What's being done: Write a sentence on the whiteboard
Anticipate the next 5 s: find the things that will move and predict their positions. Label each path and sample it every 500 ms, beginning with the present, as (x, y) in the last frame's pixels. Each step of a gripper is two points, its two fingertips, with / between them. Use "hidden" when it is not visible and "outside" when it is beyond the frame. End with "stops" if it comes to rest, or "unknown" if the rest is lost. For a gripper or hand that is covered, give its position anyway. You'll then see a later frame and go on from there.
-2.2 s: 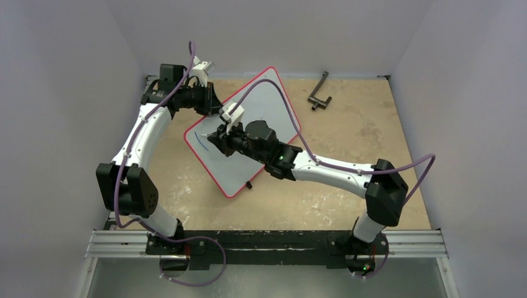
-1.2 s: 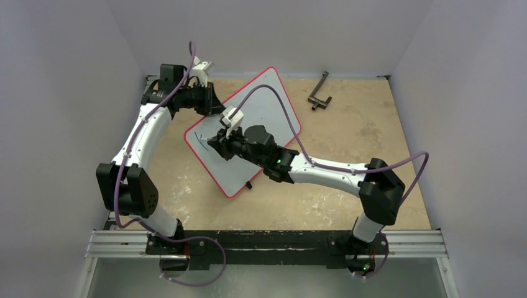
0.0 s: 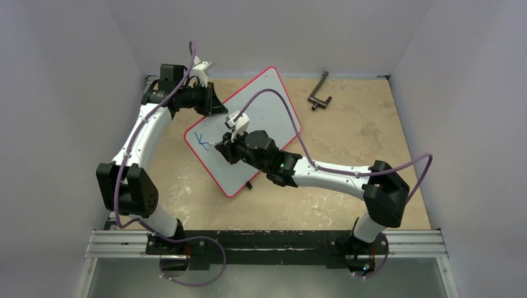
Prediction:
white marker pen: (217, 147) (225, 148) (222, 143) (217, 140) (218, 141) (223, 147) (220, 140) (215, 131) (212, 133) (212, 134) (218, 133)
robot's right gripper: (218, 144)/(219, 143) (225, 146)/(226, 144) (220, 139)/(222, 138) (215, 135)/(217, 134) (217, 137)/(218, 136) (223, 145)/(225, 144) (226, 145)/(227, 144) (214, 128)/(215, 127) (211, 131)/(213, 130) (212, 131)/(213, 130) (218, 129)/(220, 128)

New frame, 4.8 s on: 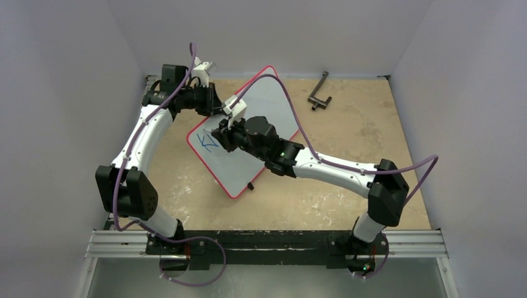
white marker pen: (213, 134) (227, 132) (225, 137) (222, 139) (218, 137) (223, 143) (224, 143) (221, 138) (221, 133) (227, 136) (232, 140)
robot's right gripper: (214, 131)/(215, 130) (227, 129)/(229, 128) (224, 134)/(226, 133) (222, 136)/(223, 135) (218, 133)/(220, 132) (223, 140)/(225, 138) (225, 141)/(226, 140) (219, 133)/(221, 132) (221, 129)/(223, 128) (228, 133)/(229, 132) (232, 137)/(233, 136)

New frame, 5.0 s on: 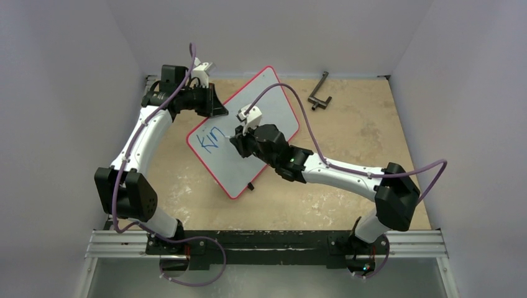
white marker pen: (232, 140) (234, 133) (234, 125) (230, 125) (232, 133) (234, 128) (236, 119) (233, 110) (239, 120) (243, 124) (250, 124)
robot's right gripper: (232, 137)/(234, 136) (237, 125)/(239, 124) (235, 121)/(236, 120) (229, 123)/(231, 122) (233, 133)/(234, 132) (236, 130)/(238, 129) (236, 117)/(238, 116) (232, 107)/(234, 106) (239, 118)/(241, 118) (242, 123)/(243, 122) (249, 120)/(251, 120)

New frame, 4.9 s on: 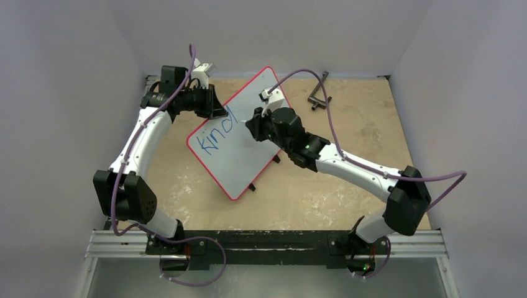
white marker pen: (248, 125) (263, 114) (264, 118) (250, 117) (244, 112) (248, 118) (249, 119) (246, 110) (249, 109) (253, 115) (256, 114)
robot's right gripper: (248, 122)/(249, 122) (262, 111)/(264, 110) (264, 115)/(266, 114) (250, 115)/(252, 114) (244, 109)/(245, 109) (248, 116)/(249, 115) (250, 120)/(252, 119) (244, 106)/(245, 105) (247, 105)/(249, 104) (253, 115)/(255, 115) (256, 112)/(258, 112)

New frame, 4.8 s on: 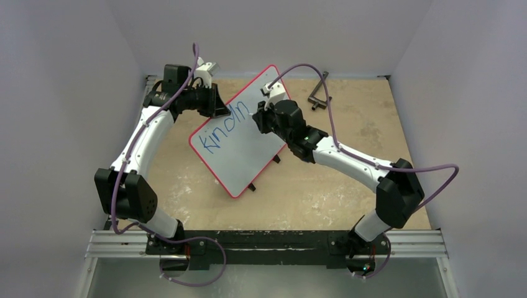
white marker pen: (255, 118) (256, 109) (255, 106) (255, 105) (254, 104) (257, 111) (259, 103) (259, 102) (258, 102) stops
robot's right gripper: (254, 116)/(256, 115) (255, 107)/(257, 106) (255, 104)/(257, 103) (257, 99)/(259, 99) (253, 101)/(255, 100) (256, 111)/(258, 110) (258, 100)/(260, 100) (260, 100)/(262, 99) (258, 100)/(260, 100) (255, 101)/(257, 100) (253, 99)/(255, 98)

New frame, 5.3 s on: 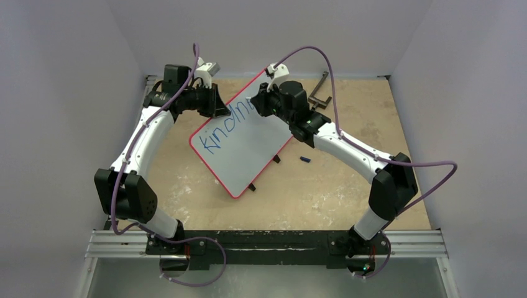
white marker pen: (254, 101) (255, 100) (257, 100) (258, 102) (263, 99) (269, 96) (274, 93) (269, 92) (265, 91) (262, 95) (263, 100)
robot's right gripper: (253, 99)/(254, 99) (255, 98)/(257, 98) (255, 98)/(257, 98) (257, 100)/(258, 100) (258, 102)/(260, 102) (264, 91)/(266, 90) (273, 91)/(275, 91) (268, 92)/(269, 91) (264, 90)/(265, 89) (260, 94)/(262, 94) (263, 99)/(264, 99)

